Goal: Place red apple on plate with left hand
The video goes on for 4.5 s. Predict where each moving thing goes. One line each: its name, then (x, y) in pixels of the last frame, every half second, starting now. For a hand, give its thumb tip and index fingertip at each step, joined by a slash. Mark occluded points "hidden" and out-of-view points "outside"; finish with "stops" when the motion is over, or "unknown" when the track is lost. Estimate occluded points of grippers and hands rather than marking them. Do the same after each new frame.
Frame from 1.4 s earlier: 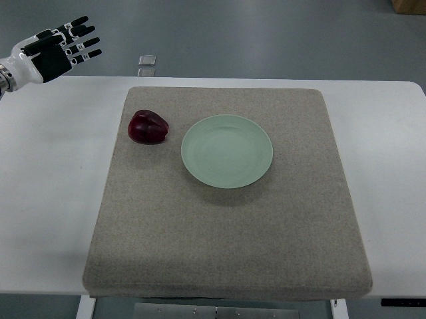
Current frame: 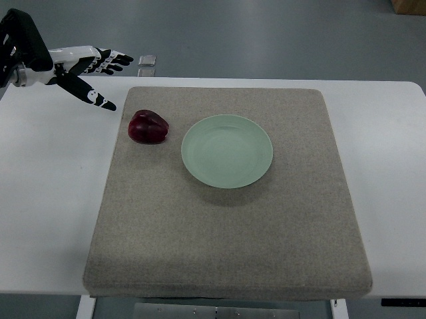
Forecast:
red apple: (148, 127) (148, 127) (148, 127) (148, 128) (155, 119) (197, 121) (214, 137) (217, 140) stops
black and white robot hand: (114, 108)/(132, 59) (125, 129)/(148, 82) (135, 143)/(160, 98) (141, 148)/(164, 109) (150, 141)/(172, 109) (189, 142)/(215, 111) (206, 157)/(232, 127) (215, 156)/(243, 109) (175, 94)/(184, 45) (121, 28)/(119, 6)

